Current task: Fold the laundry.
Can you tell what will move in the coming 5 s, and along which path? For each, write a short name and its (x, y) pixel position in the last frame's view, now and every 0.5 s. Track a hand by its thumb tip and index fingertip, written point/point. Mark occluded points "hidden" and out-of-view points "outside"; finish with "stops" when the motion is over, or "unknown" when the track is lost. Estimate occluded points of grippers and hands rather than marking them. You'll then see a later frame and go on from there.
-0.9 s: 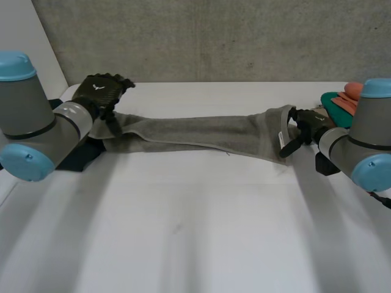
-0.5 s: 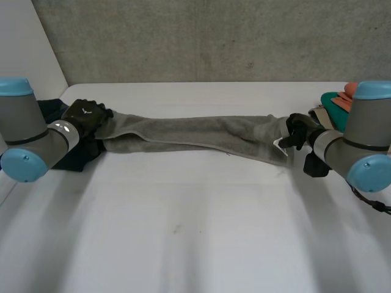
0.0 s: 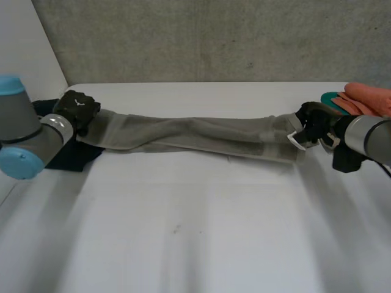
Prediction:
grey towel: (197, 136) (205, 146) (206, 145) (205, 151) (211, 147) (218, 144) (215, 142) (208, 137) (208, 134) (208, 131) (222, 176)
left robot hand: (83, 133)/(97, 111) (98, 147)/(111, 128) (96, 136)/(108, 121) (87, 114)/(100, 92) (98, 123)/(108, 104) (109, 132)/(115, 117) (95, 115)/(101, 98) (94, 104)/(101, 89) (95, 114)/(103, 97) (96, 123)/(104, 106) (78, 210)/(95, 188)
right robot hand: (295, 139)/(300, 123) (299, 149)/(301, 131) (302, 153)/(301, 134) (318, 146)/(309, 132) (321, 159)/(310, 133) (324, 172)/(310, 134) (326, 196)/(304, 166) (300, 187)/(277, 155) (307, 175)/(288, 150) (314, 162)/(298, 146) (357, 215)/(338, 202)

